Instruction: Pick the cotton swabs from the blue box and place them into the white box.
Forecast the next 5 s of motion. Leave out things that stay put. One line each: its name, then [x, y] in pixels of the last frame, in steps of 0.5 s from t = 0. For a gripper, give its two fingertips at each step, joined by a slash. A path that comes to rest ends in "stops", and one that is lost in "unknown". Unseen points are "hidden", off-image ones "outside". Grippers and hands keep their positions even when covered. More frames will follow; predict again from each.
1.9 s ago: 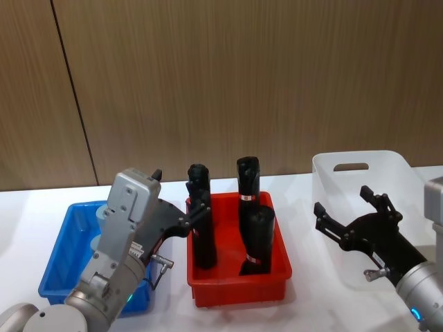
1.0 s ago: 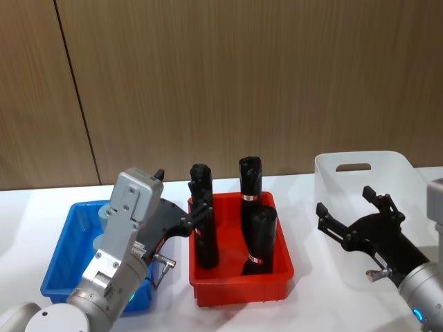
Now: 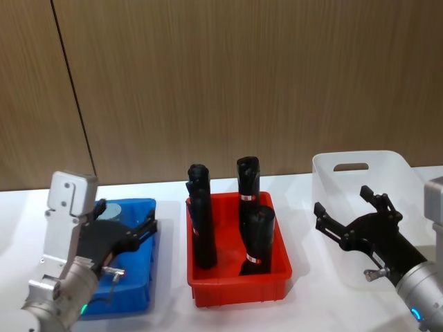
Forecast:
cotton swab jar with blue lid: hidden hidden [107, 257] [107, 257] [107, 257] [107, 257] [107, 257] [108, 255] [110, 242] [119, 221] [137, 210]
robot's left gripper: [108, 205]/[154, 215] [77, 230]/[123, 235] [67, 246]/[112, 249] [69, 247]/[112, 248] [76, 244]/[117, 245] [83, 245]/[123, 246] [86, 245]/[125, 247] [96, 244]/[123, 246] [98, 233]/[123, 234] [105, 208]/[131, 213] [124, 190]/[149, 201]

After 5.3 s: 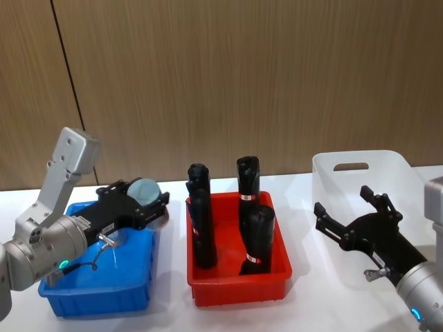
cotton swab jar with blue lid: [148, 204] [176, 209] [204, 216] [225, 226] [234, 230] [235, 232] stops
robot's left gripper: [140, 186]/[164, 200] [170, 186]/[190, 204] [199, 192]/[216, 215] [225, 201]/[236, 229] [233, 204]/[242, 234] stops
robot's right gripper: [318, 204]/[363, 188] [318, 204]/[363, 188] [318, 204]/[363, 188] [318, 204]/[363, 188] [316, 204]/[359, 186] [310, 203]/[349, 178] [309, 220]/[340, 188] [299, 245]/[321, 206] [273, 257]/[290, 215] [248, 262]/[264, 218] [236, 265]/[251, 219]

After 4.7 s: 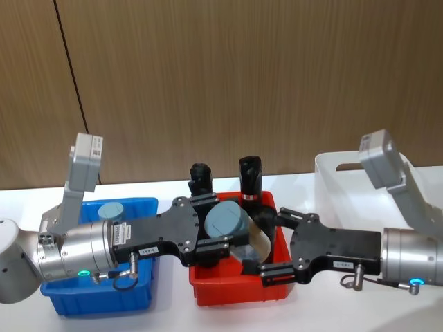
cotton swab jar with blue lid: [237, 233] [237, 233] [233, 234] [228, 244] [233, 244] [266, 225] [306, 203] [346, 182] [381, 178] [388, 210] [404, 254]
robot's right gripper: [242, 264]/[258, 219] [232, 265]/[247, 218] [225, 258]/[237, 222] [222, 258]/[231, 227] [226, 256]/[235, 225] [250, 238]/[261, 210] [293, 210]/[308, 188] [333, 186]/[351, 169] [370, 177]/[391, 166] [379, 191]/[402, 181] [372, 192]/[405, 179]

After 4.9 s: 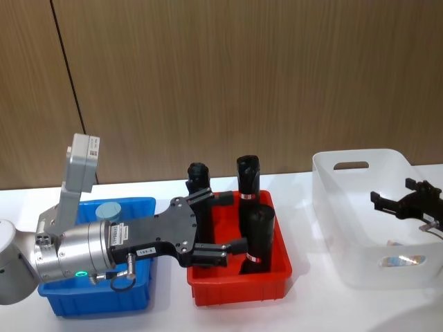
robot's left gripper: [233, 199]/[245, 245] [232, 197]/[249, 240] [227, 193]/[251, 232] [217, 189]/[248, 223] [205, 185]/[240, 216] [190, 182]/[229, 209] [172, 178]/[215, 201] [160, 176]/[205, 197] stops
robot's right gripper: [373, 194]/[406, 181] [366, 194]/[400, 181] [345, 201]/[381, 186] [329, 205]/[367, 189] [320, 205]/[362, 189] [319, 204]/[363, 188] [319, 204]/[363, 188] [318, 204]/[363, 188] [318, 205]/[362, 188] [306, 213]/[348, 194] [282, 233]/[318, 209]

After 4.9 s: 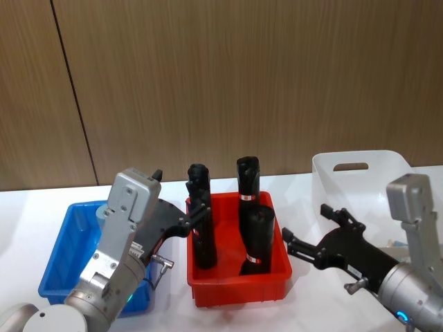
black garbage bag roll: [258, 241] [258, 241] [260, 241] [259, 241] [258, 240] [259, 234] [266, 223] [297, 188] [329, 157] [357, 151] [369, 160]
robot's right gripper: [287, 229]/[325, 206] [267, 238]/[300, 214] [256, 237]/[288, 215] [248, 234]/[279, 213] [243, 230]/[270, 213] [247, 225]/[263, 214] [251, 209]/[268, 199] [278, 168]/[296, 159] [319, 137]/[339, 128] [349, 131]/[369, 123] [360, 143]/[380, 135]

